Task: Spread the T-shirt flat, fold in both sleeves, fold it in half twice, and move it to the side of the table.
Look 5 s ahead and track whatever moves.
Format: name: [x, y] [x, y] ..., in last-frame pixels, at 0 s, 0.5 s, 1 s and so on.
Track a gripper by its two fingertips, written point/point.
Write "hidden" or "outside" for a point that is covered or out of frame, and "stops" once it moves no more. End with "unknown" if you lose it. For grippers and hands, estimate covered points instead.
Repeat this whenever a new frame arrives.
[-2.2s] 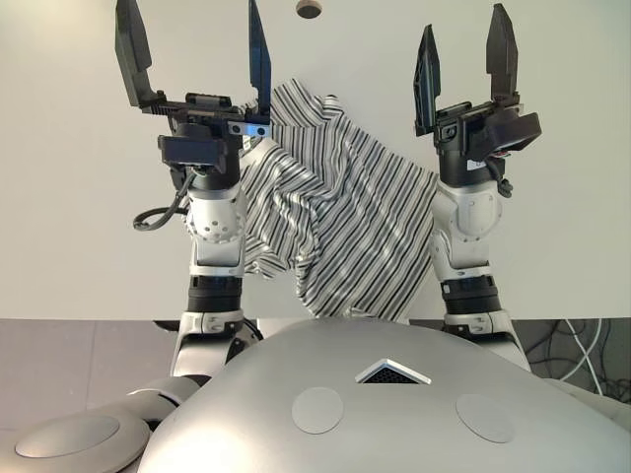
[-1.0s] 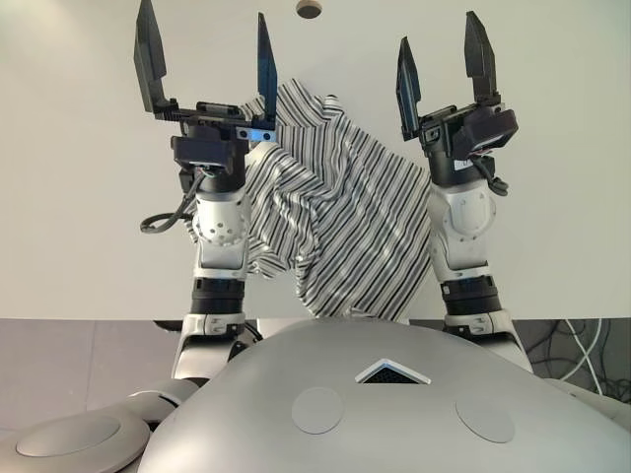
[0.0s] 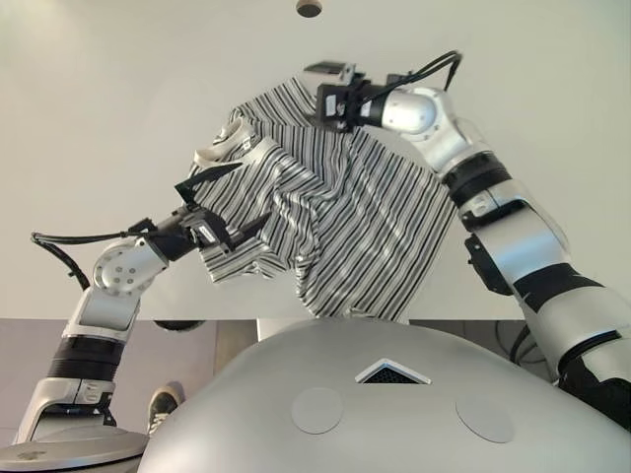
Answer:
striped T-shirt: [323, 201] [315, 193] [347, 155] [347, 155] [347, 155] [356, 178] [359, 184] stops
left gripper: [243, 164]/[272, 211] [217, 150]/[242, 196] [244, 62]/[255, 110] [249, 0]/[300, 67] [317, 212]/[314, 256] [285, 238]/[281, 291] [156, 66]/[209, 98] [198, 93]/[232, 100] [242, 125]/[255, 121] [249, 121]/[256, 118] [259, 118]/[264, 117]
right gripper: [305, 117]/[304, 69] [296, 114]/[295, 84] [410, 79]/[424, 40] [424, 103]/[455, 60] [406, 231]/[407, 193] [398, 278]/[391, 240] [517, 58]/[579, 50] [562, 0]/[629, 0] [558, 3]/[625, 0] [543, 8]/[616, 0] [536, 13]/[607, 0]

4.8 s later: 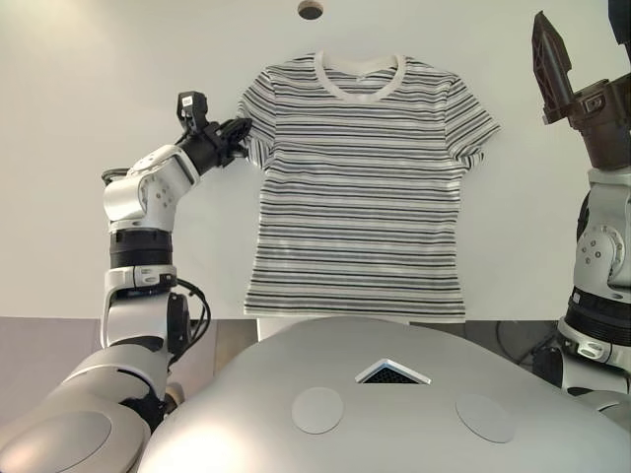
left gripper: [248, 122]/[252, 120] [276, 112]/[281, 112] [317, 119]/[324, 122] [231, 24]/[264, 25] [188, 2]/[221, 14] [204, 14]/[234, 30] [213, 14]/[243, 31] [225, 98]/[245, 114] [239, 204]/[246, 218] [255, 280]/[251, 292] [266, 295]/[259, 306]
right gripper: [540, 11]/[611, 0] [528, 16]/[599, 0] [505, 36]/[569, 7] [487, 117]/[524, 111] [471, 120]/[489, 124] [477, 114]/[485, 117] [455, 99]/[462, 99] [461, 151]/[467, 146] [476, 220]/[481, 211] [481, 280]/[482, 263] [471, 308]/[468, 286]

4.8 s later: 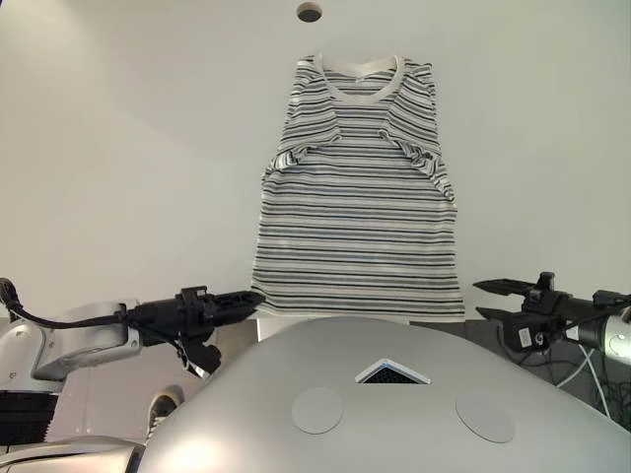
striped T-shirt: [356, 192] [356, 192] [356, 191] [355, 190] [354, 188] [352, 186] [351, 153] [352, 144] [354, 143] [375, 138] [371, 147]
left gripper: [265, 298]/[257, 309] [266, 290]/[260, 300] [267, 283]/[263, 291] [261, 267]/[258, 274] [243, 238]/[240, 246] [226, 209]/[223, 218] [241, 101]/[244, 108] [234, 68]/[246, 89] [197, 21]/[246, 34] [180, 0]/[246, 0] [193, 0]/[255, 0]
right gripper: [475, 308]/[472, 284] [465, 308]/[460, 289] [455, 307]/[449, 294] [458, 290]/[449, 280] [478, 249]/[469, 237] [499, 208]/[488, 194] [459, 105]/[455, 92] [449, 69]/[463, 54] [419, 71]/[435, 48] [423, 90]/[428, 69] [423, 147]/[418, 130]

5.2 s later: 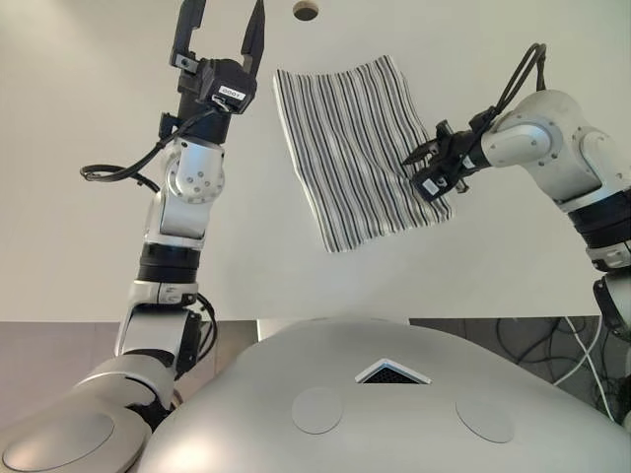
striped T-shirt: [360, 156] [359, 165] [359, 175] [358, 184] [358, 184] [359, 184] [358, 184] [354, 181] [354, 181] [358, 192] [359, 231]
left gripper: [200, 0]/[261, 0] [230, 78]/[269, 83] [261, 155]/[276, 166] [291, 233]/[284, 248] [302, 239]/[286, 257] [304, 242]/[289, 256] [303, 239]/[289, 252] [301, 239]/[288, 251] [302, 242]/[289, 254] [304, 255]/[291, 265] [304, 284]/[289, 300]
right gripper: [411, 180]/[401, 164] [428, 173]/[428, 151] [444, 166]/[454, 138] [460, 159]/[480, 125] [449, 180]/[465, 148] [431, 254]/[432, 227] [420, 279]/[412, 246] [408, 268]/[395, 234] [401, 260]/[385, 237] [405, 269]/[391, 258] [447, 291]/[429, 277]

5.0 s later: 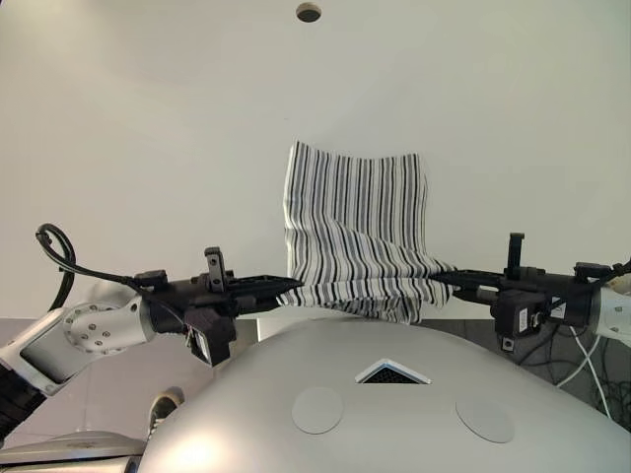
striped T-shirt: [359, 231] [356, 219] [356, 192] [355, 187] [361, 183] [372, 175] [380, 172] [383, 169] [394, 169] [393, 165] [393, 161]
left gripper: [304, 284]/[289, 300] [309, 221]/[298, 237] [301, 134]/[300, 148] [299, 120]/[310, 147] [299, 102]/[317, 147] [304, 93]/[326, 148] [307, 97]/[329, 153] [309, 98]/[331, 153] [306, 107]/[335, 162] [265, 76]/[318, 123] [203, 21]/[284, 51]
right gripper: [447, 291]/[429, 277] [425, 267]/[407, 254] [425, 169]/[416, 155] [413, 164]/[413, 143] [359, 232]/[361, 213] [366, 225]/[367, 209] [399, 220]/[396, 209] [411, 175]/[410, 168] [441, 152]/[433, 141] [485, 88]/[496, 75] [392, 129]/[395, 110]

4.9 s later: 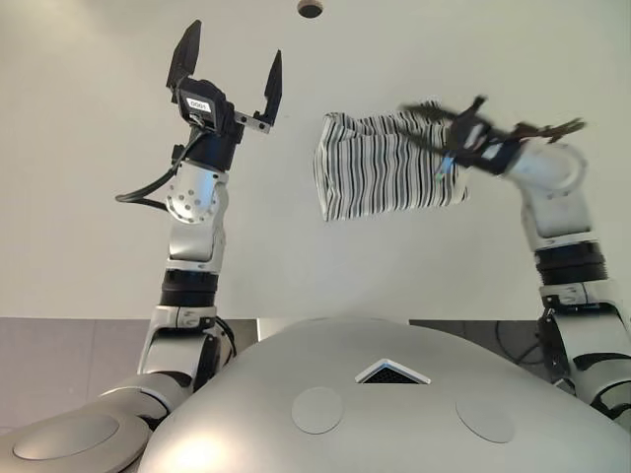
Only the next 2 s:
striped T-shirt: [392, 164] [393, 149] [585, 156] [623, 163] [623, 165]
left gripper: [199, 20]/[280, 49] [219, 25]/[298, 57] [187, 18]/[273, 43] [175, 14]/[265, 37] [179, 16]/[279, 36]
right gripper: [396, 128]/[399, 107] [376, 135]/[379, 120] outside outside [432, 30]/[453, 26]

